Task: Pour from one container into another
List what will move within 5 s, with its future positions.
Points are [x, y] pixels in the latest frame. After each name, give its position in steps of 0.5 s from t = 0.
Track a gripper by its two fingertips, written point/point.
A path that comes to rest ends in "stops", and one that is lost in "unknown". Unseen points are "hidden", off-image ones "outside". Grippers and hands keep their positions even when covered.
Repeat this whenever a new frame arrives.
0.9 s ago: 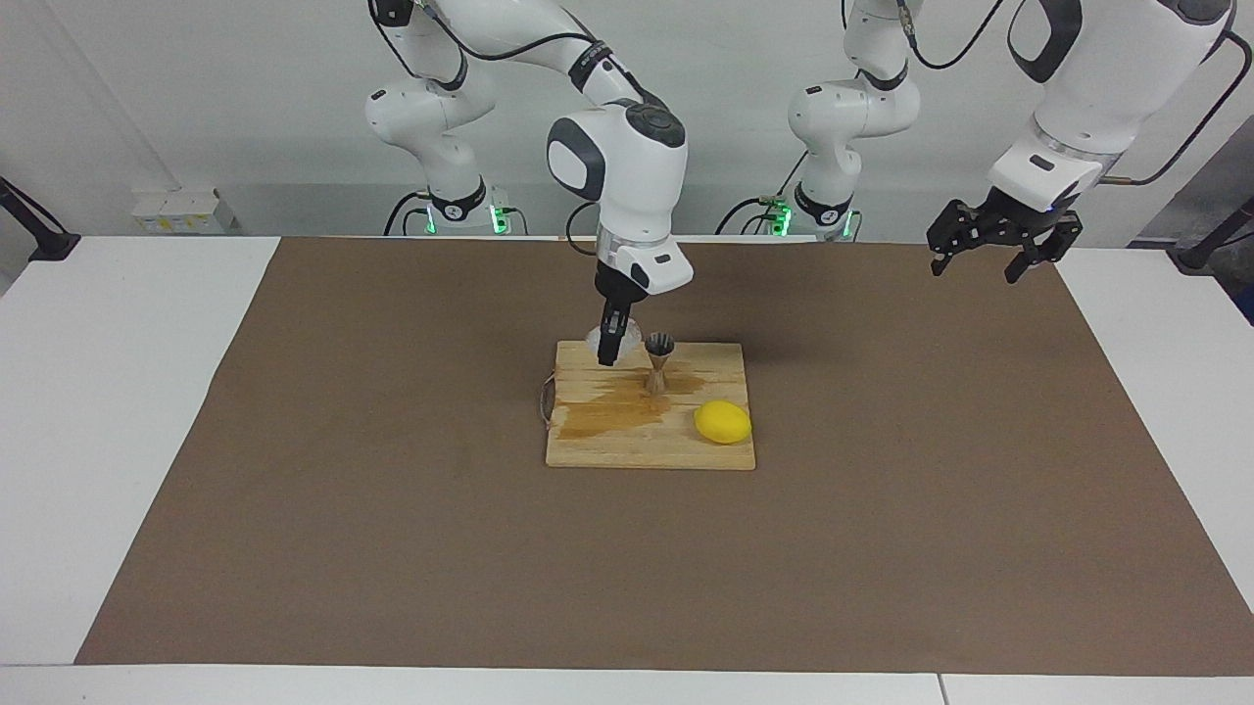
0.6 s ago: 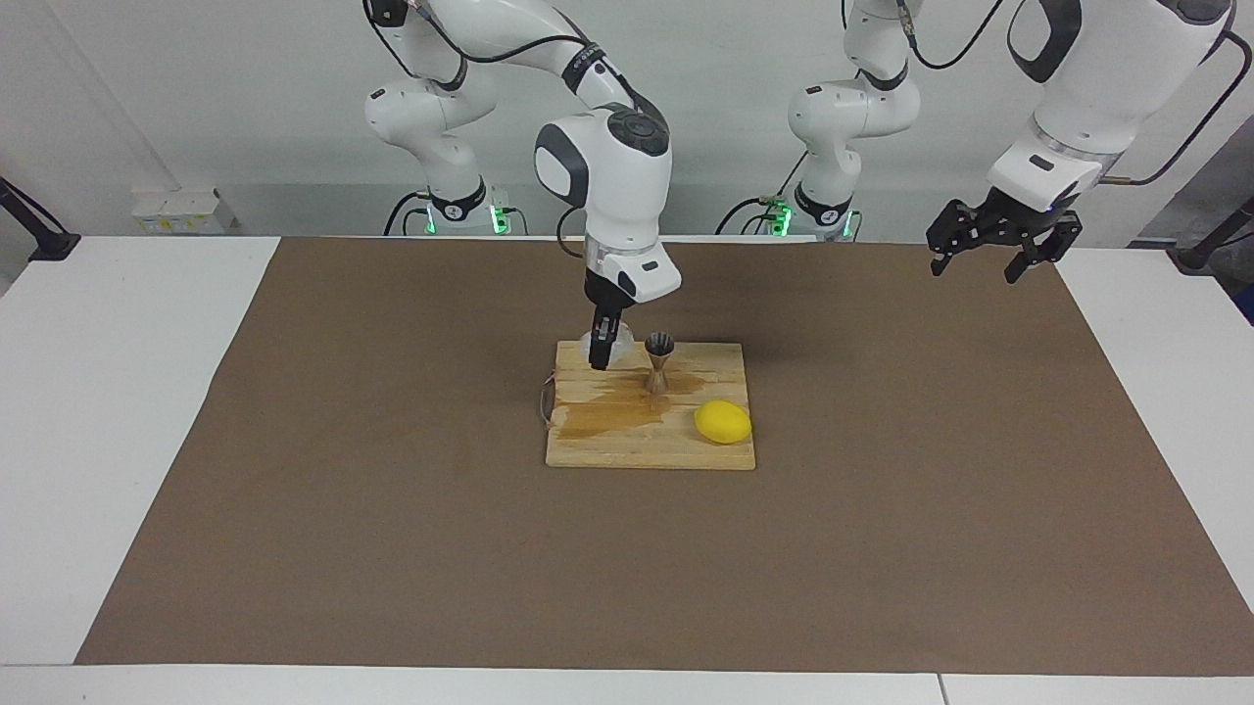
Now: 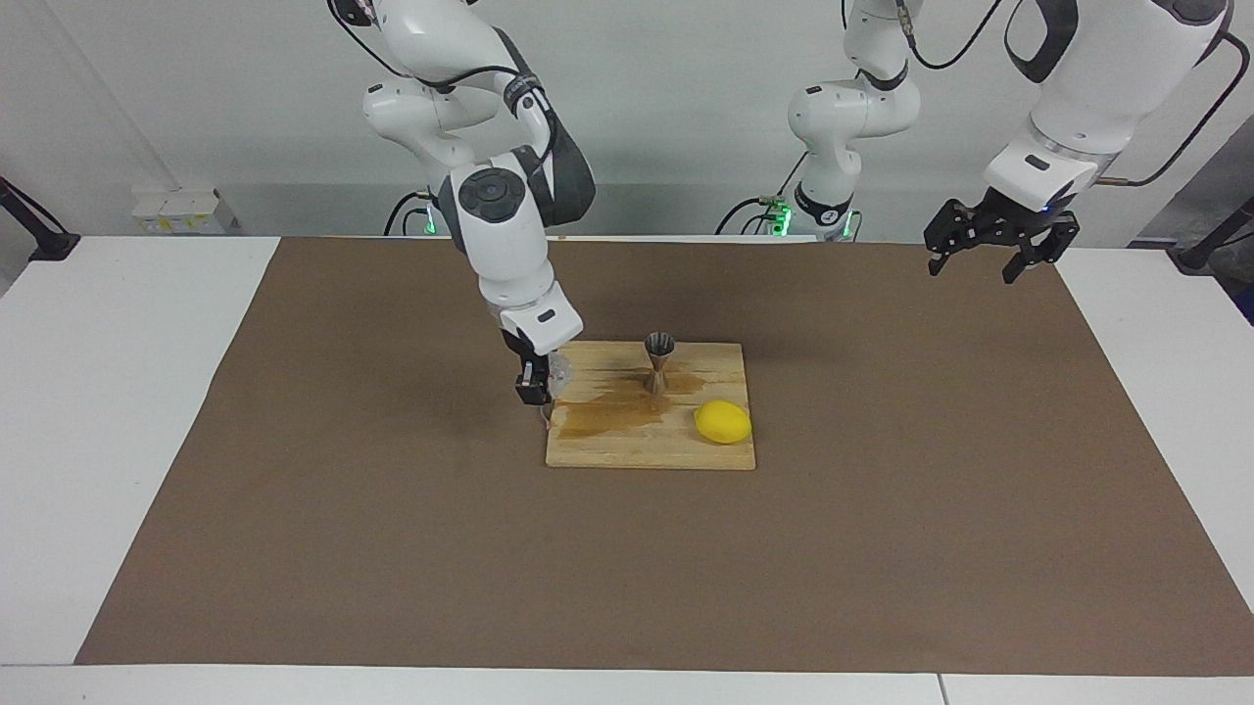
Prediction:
small clear glass cup: [553, 370] [505, 386] [466, 384] [460, 384] [448, 387] [445, 394] stops
robot's left gripper: [938, 270]/[1006, 276] [937, 269]/[1007, 279] [942, 268]/[1011, 278] [954, 267]/[1024, 276] [957, 267]/[1027, 276] stops
robot's right gripper: [544, 402]/[550, 375] [507, 414]/[513, 386] [473, 409]/[478, 384] [454, 408]/[460, 383] [459, 411]/[465, 386] [452, 420]/[459, 396] [457, 421]/[464, 395] [452, 424]/[461, 387] [448, 410]/[458, 372] [425, 385]/[437, 342] [372, 356]/[402, 311]

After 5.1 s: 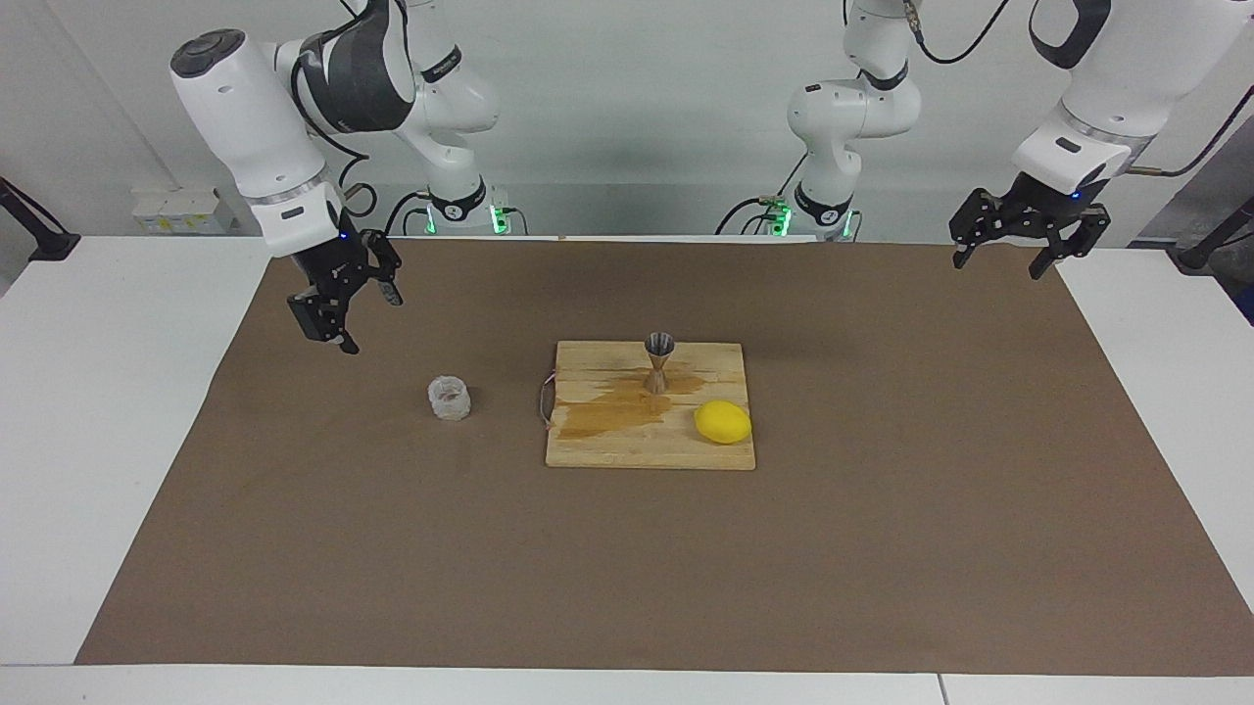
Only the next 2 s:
robot's right gripper: [356, 350]/[396, 306] [334, 325]/[399, 293] [321, 287]/[393, 277] [316, 251]/[384, 257] [318, 253]/[383, 264]

